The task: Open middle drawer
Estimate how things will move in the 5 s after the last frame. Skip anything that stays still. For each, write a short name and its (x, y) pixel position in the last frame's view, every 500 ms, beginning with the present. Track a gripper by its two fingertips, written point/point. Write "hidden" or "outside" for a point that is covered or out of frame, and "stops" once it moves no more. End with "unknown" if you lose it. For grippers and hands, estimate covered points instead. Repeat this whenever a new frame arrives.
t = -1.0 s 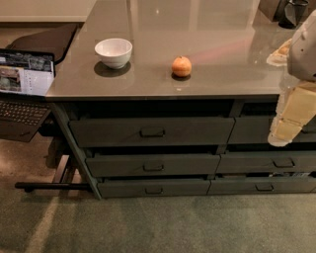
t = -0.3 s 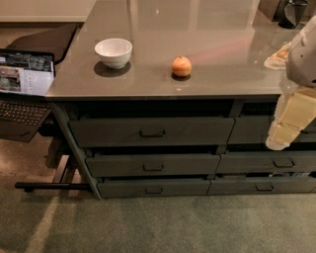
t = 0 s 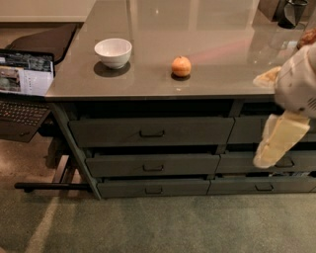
robot gripper: (254, 82)/(260, 165) (230, 125)/(228, 198) (203, 147)/(195, 208) (188, 146)/(173, 197) (180, 145)/(163, 192) (183, 147)/(166, 189) (186, 148)/(169, 186) (188, 149)/(170, 183) (189, 150)/(171, 180) (188, 149)/(170, 179) (185, 150)/(169, 174)

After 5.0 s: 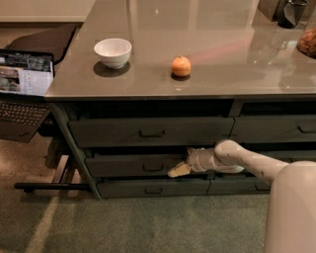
dark gray drawer with handle: (153, 165) (152, 165) (152, 168) (152, 170) (152, 172) (152, 174) (152, 176) (153, 178) (153, 180) (153, 185) (153, 191)
robot gripper: (185, 150)/(169, 174) (182, 153)/(171, 168) (178, 156)/(173, 168) (179, 160)/(174, 172) (180, 164)/(176, 176) (187, 168)/(179, 186) (203, 172)/(188, 209) (205, 175)/(190, 207) (207, 180)/(195, 206) (206, 191)/(198, 209) (204, 202)/(202, 213)

